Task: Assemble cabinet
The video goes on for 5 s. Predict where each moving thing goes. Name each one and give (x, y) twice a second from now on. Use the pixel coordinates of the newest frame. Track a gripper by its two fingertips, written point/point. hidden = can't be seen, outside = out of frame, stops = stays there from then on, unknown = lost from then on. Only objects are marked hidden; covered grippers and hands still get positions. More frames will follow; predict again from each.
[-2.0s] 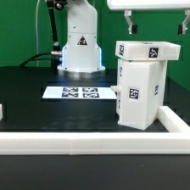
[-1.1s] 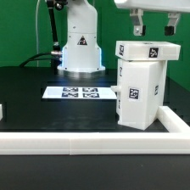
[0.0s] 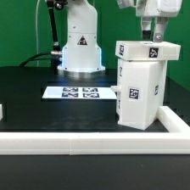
white rectangular cabinet top: (148, 51) (148, 51) (148, 51) (147, 51) (145, 51) (145, 52) (146, 52) (145, 52) (142, 53) stops
gripper: (157, 41)/(146, 39) (154, 48)/(141, 45) (152, 48)/(142, 45) (148, 48)/(145, 46) (142, 48)/(148, 46) (136, 48)/(152, 47) (133, 48)/(155, 48) (132, 48)/(158, 48) (132, 49)/(158, 48) (133, 48)/(157, 49) (136, 49)/(153, 49)

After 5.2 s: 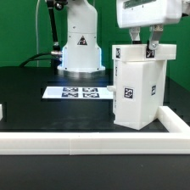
gripper: (138, 49)/(152, 49) (143, 48)/(150, 49) (142, 43)/(153, 43) (142, 37)/(154, 36) (131, 39)/(163, 36) (129, 39)/(168, 36) (130, 39)/(166, 36) (136, 41)/(161, 38) (142, 42)/(154, 39) (153, 44)/(149, 40) (149, 51)/(144, 46)

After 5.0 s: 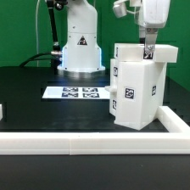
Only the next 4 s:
white rectangular cabinet top: (146, 53) (146, 53) (145, 53) (144, 54) (143, 54) (143, 54) (140, 54) stops
white cabinet body with doors: (139, 92) (138, 92) (138, 93) (136, 93) (135, 93) (135, 93) (135, 93) (134, 93) (135, 91)
gripper: (149, 51)/(144, 46) (146, 51)/(142, 47) (144, 51)/(143, 47) (137, 51)/(147, 48) (131, 51)/(150, 48) (129, 50)/(153, 49) (127, 50)/(154, 49) (129, 49)/(153, 49) (135, 48)/(150, 48)

